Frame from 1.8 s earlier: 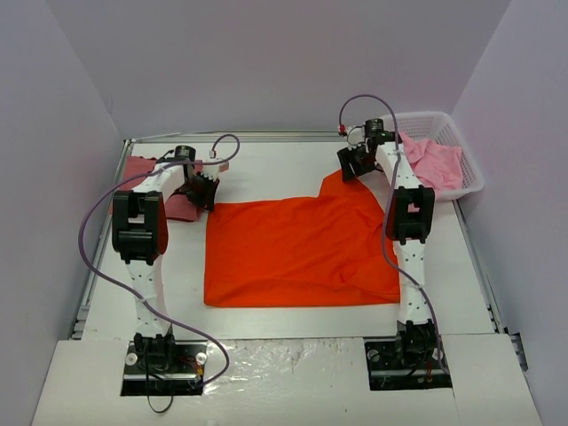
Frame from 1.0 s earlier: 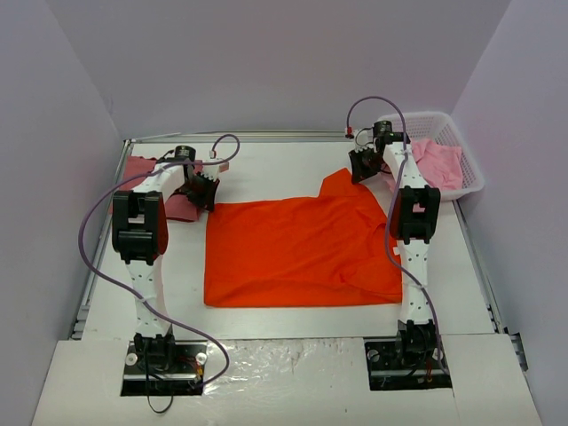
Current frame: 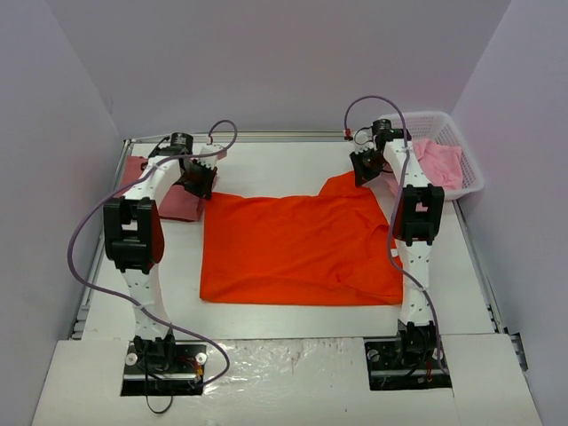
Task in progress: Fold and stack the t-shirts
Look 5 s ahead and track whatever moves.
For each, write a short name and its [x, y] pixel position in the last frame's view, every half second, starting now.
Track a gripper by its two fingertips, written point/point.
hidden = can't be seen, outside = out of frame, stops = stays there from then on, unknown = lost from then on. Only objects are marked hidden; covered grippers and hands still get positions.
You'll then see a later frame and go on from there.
orange t-shirt: [303, 245] [303, 245] [303, 249] [302, 256] [302, 262] [302, 267] stops
robot's left gripper: [210, 198]/[211, 199] [208, 199]/[209, 200] [205, 207]/[206, 208] [198, 223]/[199, 224] [196, 231]/[198, 232] [197, 247]/[198, 248] [198, 257]/[199, 258] [200, 264]/[202, 266] [199, 266]/[202, 270] [192, 249]/[196, 254] [197, 243]/[202, 247]
robot's right gripper: [356, 186]/[357, 185] [360, 180]/[361, 179] [366, 189]/[367, 188] [373, 203]/[374, 202] [376, 221]/[378, 220] [377, 238]/[379, 237] [378, 248]/[379, 247] [377, 254]/[380, 252] [373, 257]/[382, 252] [376, 247]/[384, 241] [373, 244]/[381, 239]

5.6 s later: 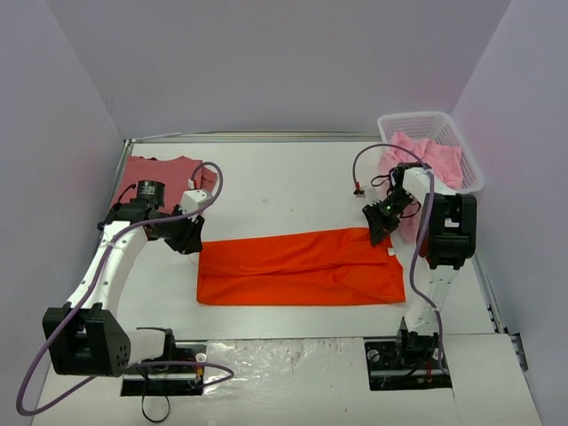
robot's right gripper: [372, 245]/[374, 244] [377, 241]/[378, 241] [382, 264]/[383, 263] [381, 284]/[382, 282] [381, 287]/[383, 284] [375, 277]/[382, 267] [363, 218]/[389, 198] [367, 214]/[368, 213] [368, 224]/[370, 223] [375, 224]/[377, 223] [379, 232]/[381, 231]

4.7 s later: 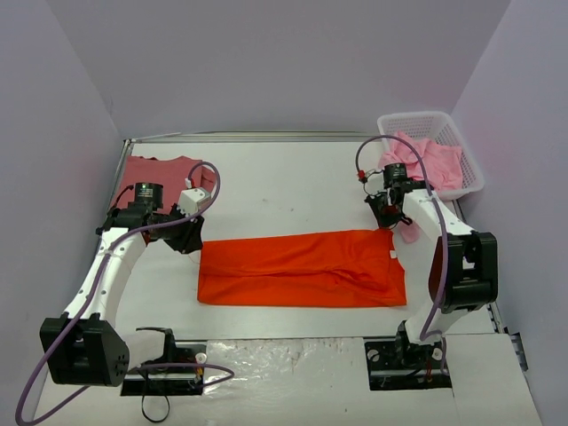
robot's right gripper: [379, 226]/[381, 226] [378, 237]/[379, 236] [377, 235]/[381, 233] [378, 236]/[379, 235] [378, 263]/[379, 261] [363, 276]/[364, 275] [355, 276]/[355, 275] [353, 282]/[357, 274] [349, 284]/[356, 270] [348, 282]/[356, 266] [346, 276]/[353, 263]

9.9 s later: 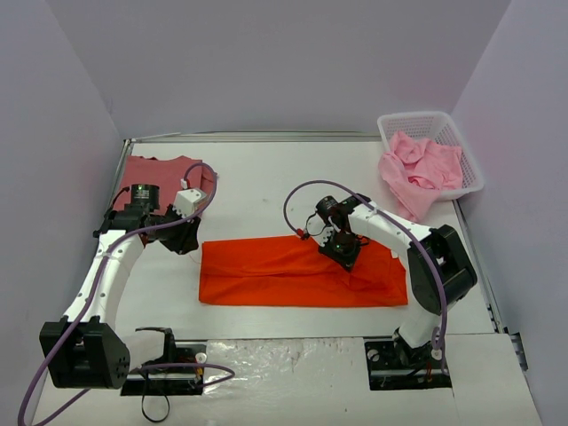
robot's right gripper: [347, 271]/[348, 270] [346, 273]/[350, 267] [351, 280]/[355, 273] [351, 283]/[355, 276] [353, 280]/[358, 273] [347, 274]/[351, 267] [348, 272]/[349, 270] [348, 273]/[348, 271] [348, 281]/[349, 280] [345, 294]/[346, 293] [335, 299]/[339, 287]

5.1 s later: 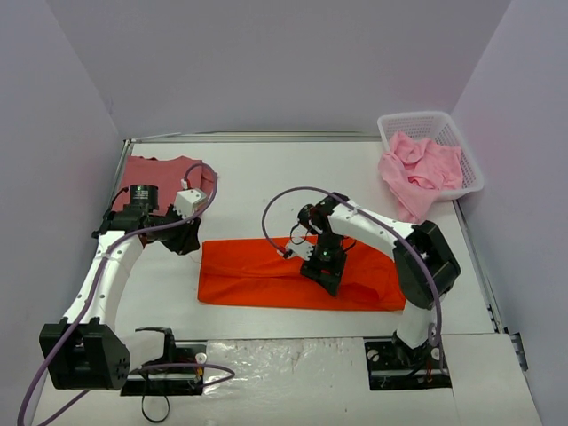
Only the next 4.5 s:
orange t-shirt: [304, 272] [304, 272] [304, 272] [304, 271] [290, 240] [287, 218] [288, 214] [288, 214] [288, 214] [289, 218]
robot's left gripper: [192, 241]/[198, 246] [212, 248]/[216, 252] [213, 245]/[214, 246] [207, 235]/[209, 237] [189, 224]/[191, 226] [184, 211]/[187, 213] [184, 210]/[187, 212] [158, 203]/[163, 205] [157, 206]/[163, 207] [159, 206]/[166, 208]
robot's right gripper: [333, 296]/[337, 283] [351, 269]/[352, 267] [365, 265]/[366, 264] [360, 270]/[361, 269] [336, 224]/[337, 223] [314, 171]/[315, 170] [306, 143]/[307, 141] [284, 214]/[285, 212] [283, 241]/[283, 240] [287, 247]/[288, 245]

